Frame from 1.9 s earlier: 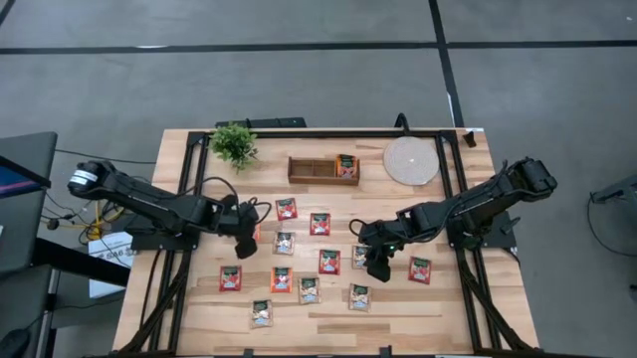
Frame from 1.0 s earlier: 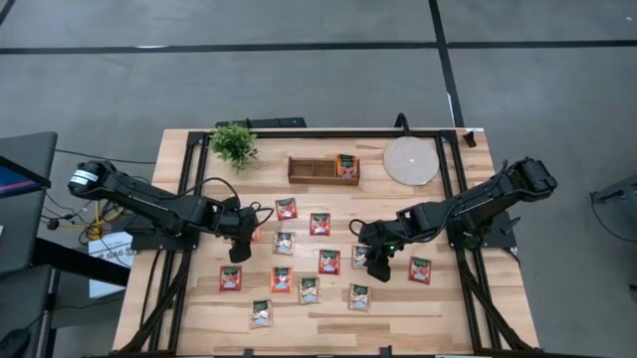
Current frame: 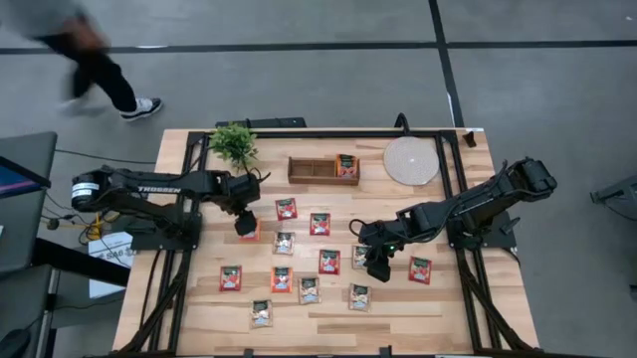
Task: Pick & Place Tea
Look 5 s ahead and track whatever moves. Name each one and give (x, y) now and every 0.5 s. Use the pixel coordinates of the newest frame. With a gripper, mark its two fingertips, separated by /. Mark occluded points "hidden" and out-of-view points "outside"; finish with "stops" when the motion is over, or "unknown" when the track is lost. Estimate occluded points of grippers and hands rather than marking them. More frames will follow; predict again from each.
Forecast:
orange tea packet: (250, 231) (250, 231) (250, 231) (250, 231) (250, 230) (252, 229) (254, 228) (255, 227) (260, 216) (267, 197) (285, 186)
robot's left gripper: (248, 207)/(253, 218) (245, 211)/(250, 223) (248, 209)/(253, 221) (247, 207)/(250, 220) (250, 209)/(253, 222) (251, 212)/(254, 224) (252, 216)/(253, 222) (254, 220)/(254, 220) (255, 218)/(255, 218) (266, 187)/(266, 187) (283, 169)/(283, 169)
robot's right gripper: (364, 265)/(366, 259) (364, 265)/(365, 259) (364, 265)/(365, 259) (364, 265)/(365, 259) (363, 265)/(365, 259) (362, 265)/(364, 259) (362, 265)/(364, 259) (362, 265)/(364, 259) (362, 265)/(363, 259) (361, 264)/(362, 258) (342, 246)/(344, 239)

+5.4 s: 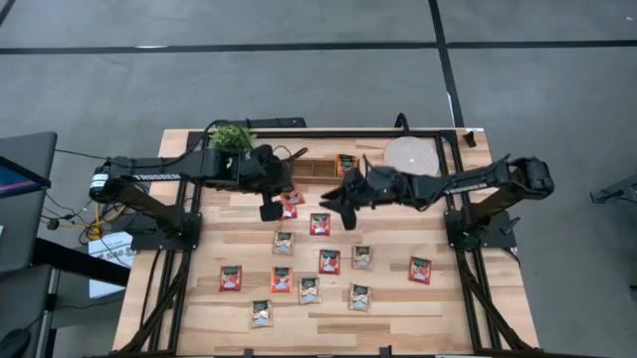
orange tea packet: (292, 195) (304, 198) (313, 197) (317, 193) (317, 190) (320, 191) (320, 187) (331, 166) (343, 153) (351, 161) (347, 164)
robot's left gripper: (287, 185)/(287, 185) (299, 189)/(299, 189) (307, 186)/(307, 186) (310, 185)/(310, 185) (311, 185)/(311, 185) (312, 185)/(312, 185) (308, 174)/(308, 175) (279, 172)/(279, 172) (266, 187)/(266, 187) (278, 187)/(278, 187) (284, 189)/(284, 189)
robot's right gripper: (319, 203)/(321, 197) (315, 193)/(317, 182) (316, 191)/(318, 181) (316, 187)/(318, 179) (317, 184)/(317, 182) (317, 184)/(317, 184) (317, 180)/(317, 180) (328, 160)/(328, 160) (343, 145)/(343, 145) (354, 152)/(354, 152) (353, 151)/(353, 151)

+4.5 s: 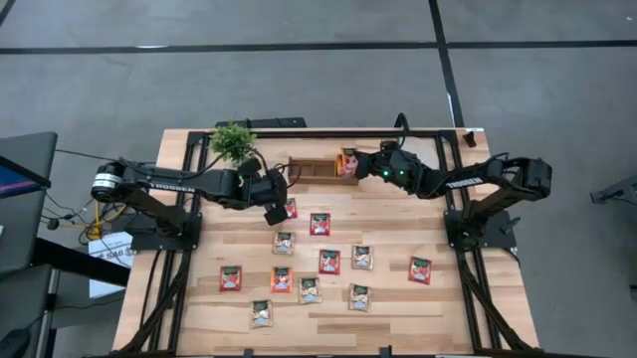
robot's left gripper: (278, 187)/(278, 187) (284, 189)/(284, 189) (284, 191)/(284, 191) (285, 191)/(285, 191) (285, 191)/(285, 191) (285, 191)/(285, 191) (285, 192)/(285, 192) (287, 192)/(287, 192) stops
robot's right gripper: (354, 152)/(354, 152) (353, 151)/(353, 151) (347, 151)/(347, 151) (348, 151)/(348, 151) (349, 149)/(349, 149) (347, 149)/(350, 149) (347, 149)/(350, 149) (343, 142)/(343, 142) (340, 152)/(340, 152) (336, 149)/(336, 149) (349, 155)/(349, 155)

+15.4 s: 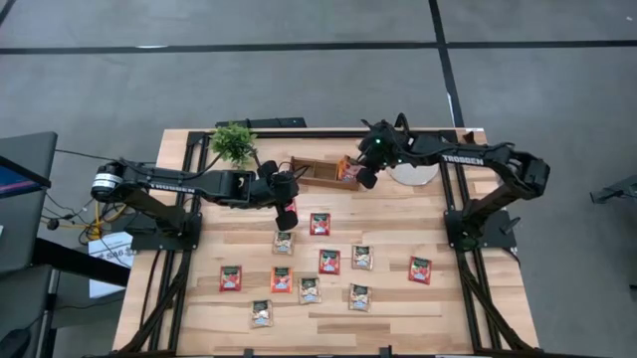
robot's left gripper: (298, 194)/(298, 194) (298, 194)/(298, 194) (298, 194)/(298, 194) (298, 194)/(298, 194) (298, 194)/(298, 194) (298, 194)/(298, 194) (298, 194)/(298, 194) (298, 194)/(298, 194) (298, 194)/(298, 194) (287, 206)/(287, 206) (288, 226)/(288, 226)
robot's right gripper: (359, 164)/(359, 164) (353, 164)/(353, 164) (355, 166)/(355, 166) (354, 168)/(354, 168) (353, 170)/(357, 164) (346, 201)/(348, 196) (345, 197)/(345, 197) (351, 187)/(351, 187) (351, 189)/(351, 189) (361, 218)/(361, 218) (382, 230)/(382, 230)

